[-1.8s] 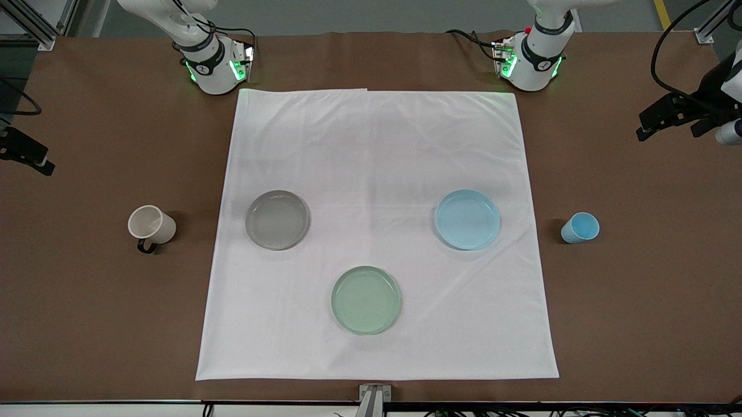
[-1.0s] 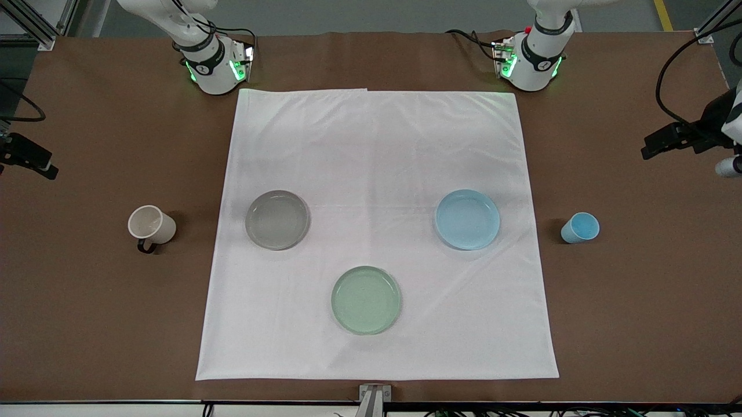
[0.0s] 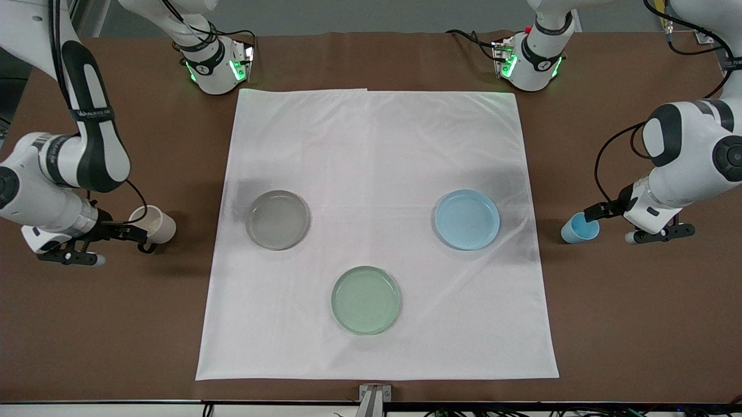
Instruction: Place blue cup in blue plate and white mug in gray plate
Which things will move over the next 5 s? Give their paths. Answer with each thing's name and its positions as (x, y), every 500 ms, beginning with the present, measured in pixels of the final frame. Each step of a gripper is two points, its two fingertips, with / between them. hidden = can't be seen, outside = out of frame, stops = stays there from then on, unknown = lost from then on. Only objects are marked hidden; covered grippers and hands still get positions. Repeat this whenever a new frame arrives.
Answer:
white mug with black handle: (152, 226) (152, 226) (152, 226) (152, 226) (152, 226) (150, 226) (160, 220) (205, 207) (264, 204) (269, 210) (272, 210)
robot's left gripper: (587, 219)/(620, 214) (589, 227)/(615, 224) (587, 230)/(611, 227) (583, 229)/(607, 227) (581, 229)/(605, 227) (581, 229)/(604, 227) (580, 229)/(603, 226) stops
robot's right gripper: (110, 237)/(144, 240) (128, 237)/(158, 240) (129, 243)/(153, 245) (132, 245)/(151, 247) (135, 247)/(147, 248) (138, 248)/(144, 249) (141, 250)/(147, 250) (198, 232)/(205, 232) (255, 228)/(261, 228) (258, 236)/(265, 236) (262, 236)/(269, 236)

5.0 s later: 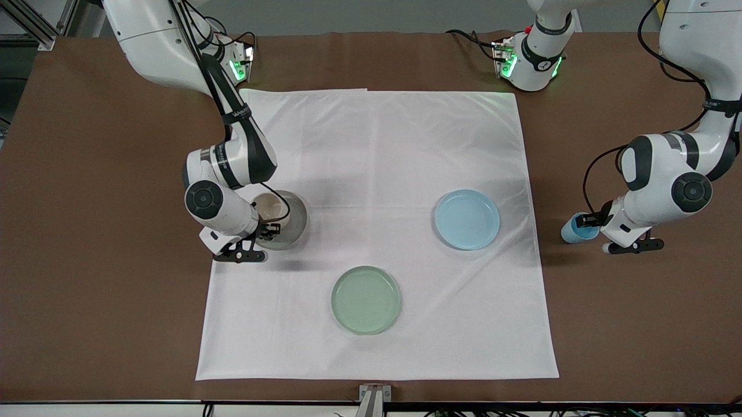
blue cup: (580, 228) (579, 228) (539, 215) (497, 209) (470, 215) stops
robot's left gripper: (579, 225)/(600, 222) (585, 226)/(591, 225) (575, 215)/(577, 215) (504, 203)/(505, 202) (472, 213)/(479, 210) (518, 239)/(549, 223) (603, 209)/(648, 199) (636, 147)/(688, 142) (628, 131)/(678, 126) (618, 134)/(669, 132) (616, 135)/(666, 132)
robot's right gripper: (262, 236)/(269, 236) (265, 234)/(276, 235) (213, 203)/(248, 207) (92, 169)/(129, 170) (61, 169)/(101, 170) (14, 170)/(62, 171) (4, 170)/(54, 171) outside/(40, 166) outside/(40, 167) outside/(45, 166) outside/(46, 165)

